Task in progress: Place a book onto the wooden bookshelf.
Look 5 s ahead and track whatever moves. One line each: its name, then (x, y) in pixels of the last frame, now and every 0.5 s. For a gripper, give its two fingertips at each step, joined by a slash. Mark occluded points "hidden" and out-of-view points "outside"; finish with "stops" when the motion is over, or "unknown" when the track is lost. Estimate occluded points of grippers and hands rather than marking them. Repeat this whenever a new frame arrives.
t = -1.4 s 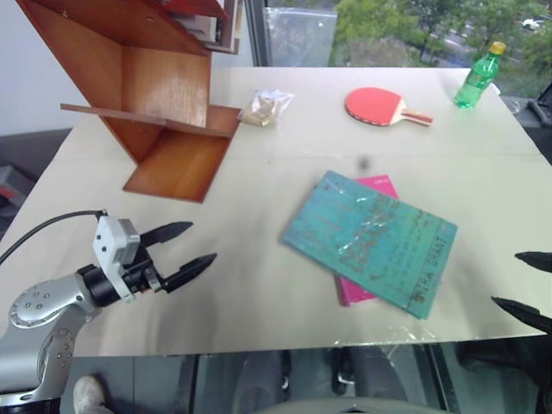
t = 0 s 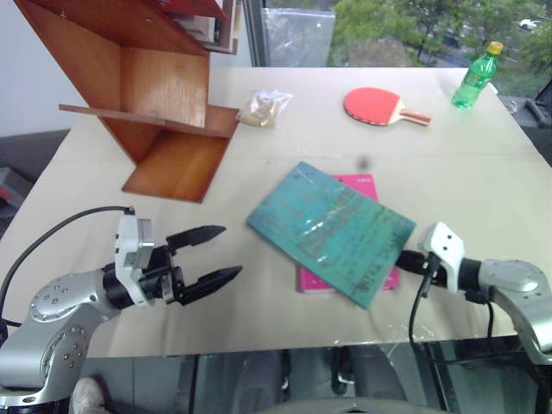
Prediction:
teal book: (331, 228) (309, 221) (306, 220) (306, 220) (303, 224) (262, 157) (210, 73) (164, 57) (117, 35) (122, 94) (125, 108)
pink book: (342, 231) (325, 225) stops
left gripper: (226, 228)/(242, 267) (230, 244)/(247, 268) (248, 251)/(255, 253) (271, 231)/(276, 215) (268, 225)/(273, 212) (232, 154)/(233, 154) (190, 66)/(185, 81) (147, 36)/(140, 66) outside (150, 100)/(147, 121) (91, 76)/(113, 111)
right gripper: (380, 254)/(379, 257) (395, 241)/(391, 252) (400, 238)/(393, 277) (378, 237)/(373, 286) (376, 234)/(369, 284) (372, 218)/(364, 267) (368, 199)/(359, 246) (361, 188)/(349, 235) (351, 179)/(341, 224) (347, 174)/(336, 220) (353, 173)/(343, 221)

